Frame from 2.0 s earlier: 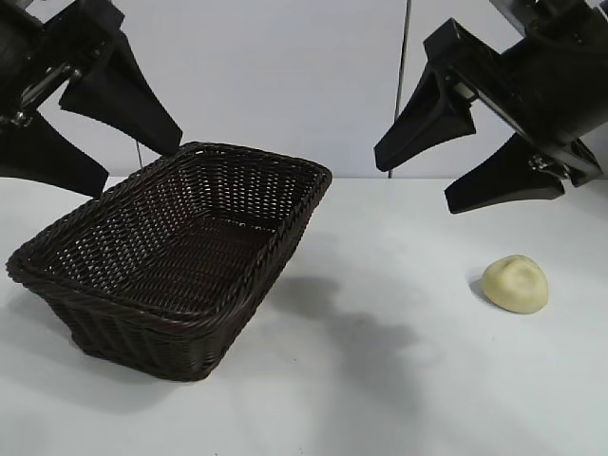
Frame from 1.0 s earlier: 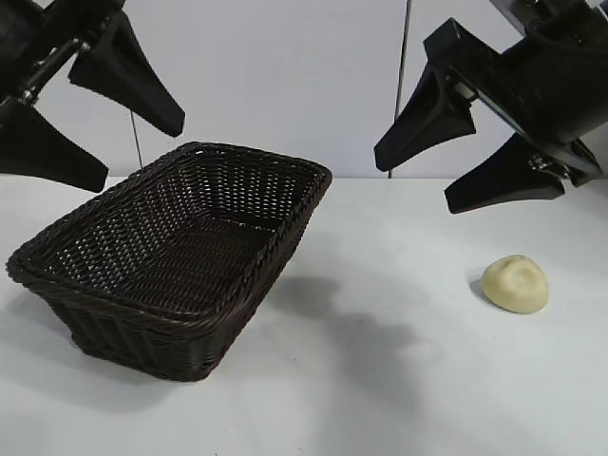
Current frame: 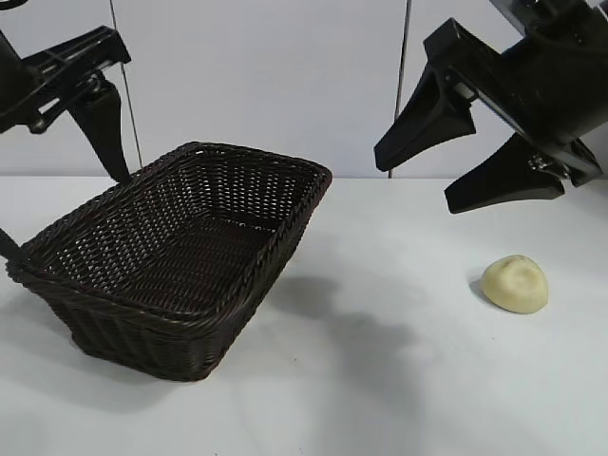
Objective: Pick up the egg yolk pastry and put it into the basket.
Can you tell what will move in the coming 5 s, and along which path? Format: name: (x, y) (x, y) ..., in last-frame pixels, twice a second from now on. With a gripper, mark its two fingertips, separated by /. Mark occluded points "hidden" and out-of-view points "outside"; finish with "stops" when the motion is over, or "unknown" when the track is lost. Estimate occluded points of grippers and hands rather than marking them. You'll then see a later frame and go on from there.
dark brown wicker basket: (174, 258) (174, 258) (174, 258) (181, 256) (196, 252) (221, 234) (251, 219) (257, 235) (258, 245) (267, 272) (272, 279)
robot's left gripper: (39, 254)/(114, 206) (34, 312)/(101, 258) (80, 368)/(139, 318) (117, 355)/(128, 344) (99, 342)/(109, 333) (96, 265)/(106, 258) (114, 234)/(124, 230) (123, 238)/(132, 235) (125, 243)/(134, 240) (144, 272)/(152, 270) (146, 273)/(168, 267)

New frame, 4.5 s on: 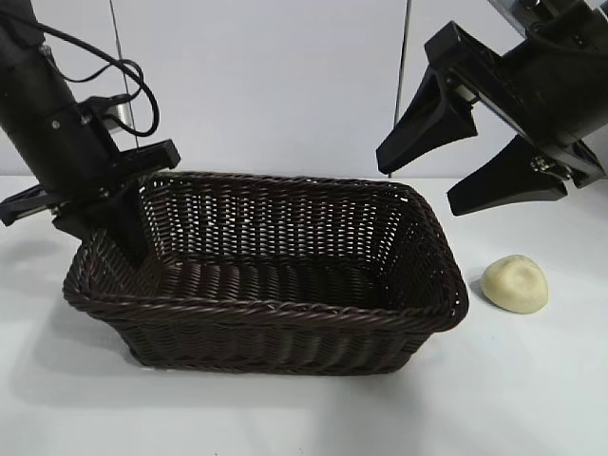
robot's left gripper: (144, 273)/(152, 271) (145, 273)/(170, 266) (128, 229)/(177, 216) (79, 167)/(129, 167) outside/(12, 160) outside outside outside stops

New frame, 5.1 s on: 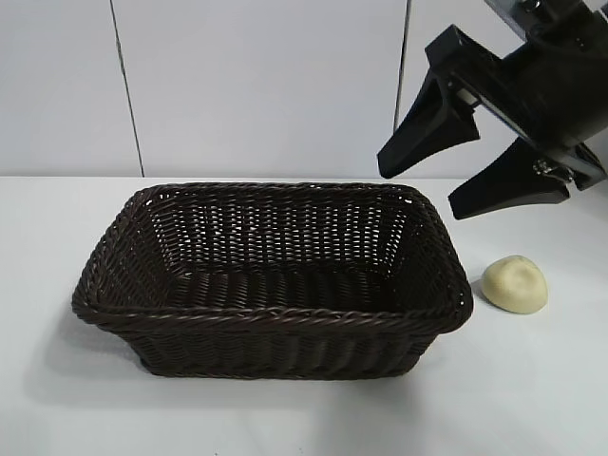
pale yellow egg yolk pastry: (515, 284) (515, 284) (515, 284) (515, 284) (515, 284) (514, 284) (511, 266) (518, 177) (497, 138) (325, 139) (250, 170)
robot's right gripper: (390, 183)/(436, 213) (412, 152)/(464, 180) (529, 163)/(589, 179) (581, 168)/outside (531, 243)/(583, 265) (484, 279)/(531, 299) (504, 291)/(510, 294) (507, 192)/(511, 194) (482, 145)/(485, 146) (318, 147)/(321, 148) (242, 177)/(245, 178)

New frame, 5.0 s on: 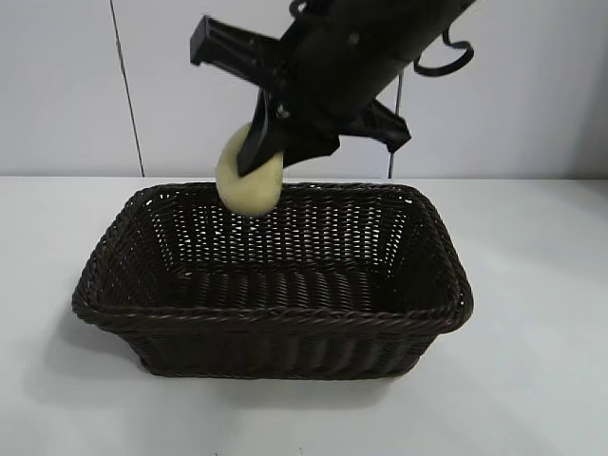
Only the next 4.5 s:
pale yellow egg yolk pastry: (250, 170) (254, 250) (254, 294) stops
robot's right gripper: (242, 177)/(245, 178) (248, 261)/(251, 262) (223, 260)/(275, 272) (274, 196)/(329, 203) (438, 172)/(492, 175) (579, 166)/outside outside outside stops

